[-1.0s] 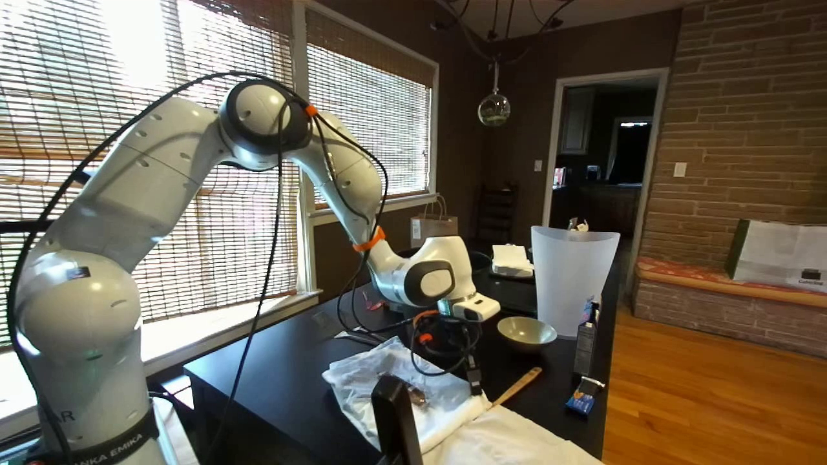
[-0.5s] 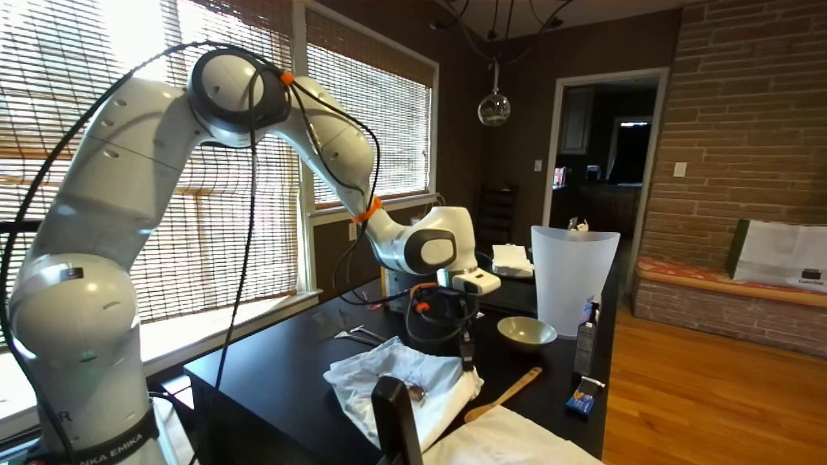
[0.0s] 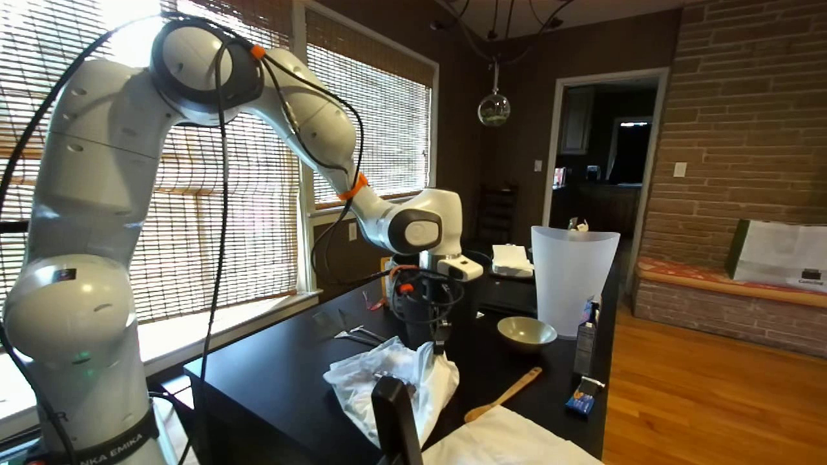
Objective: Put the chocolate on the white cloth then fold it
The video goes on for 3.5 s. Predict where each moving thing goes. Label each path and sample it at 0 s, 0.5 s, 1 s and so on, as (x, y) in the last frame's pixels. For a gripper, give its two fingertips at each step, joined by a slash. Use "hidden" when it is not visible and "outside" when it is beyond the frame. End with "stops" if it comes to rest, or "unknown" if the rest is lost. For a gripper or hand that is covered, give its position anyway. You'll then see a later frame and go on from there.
white cloth: (392, 390) (381, 389) (366, 390) (361, 397) stops
gripper: (440, 353)/(440, 352) (398, 343)/(398, 342) (367, 339)/(366, 338) (347, 355)/(346, 354) (336, 377)/(331, 373) (345, 382)/(325, 365) (376, 347)/(349, 325) (396, 317)/(368, 298)

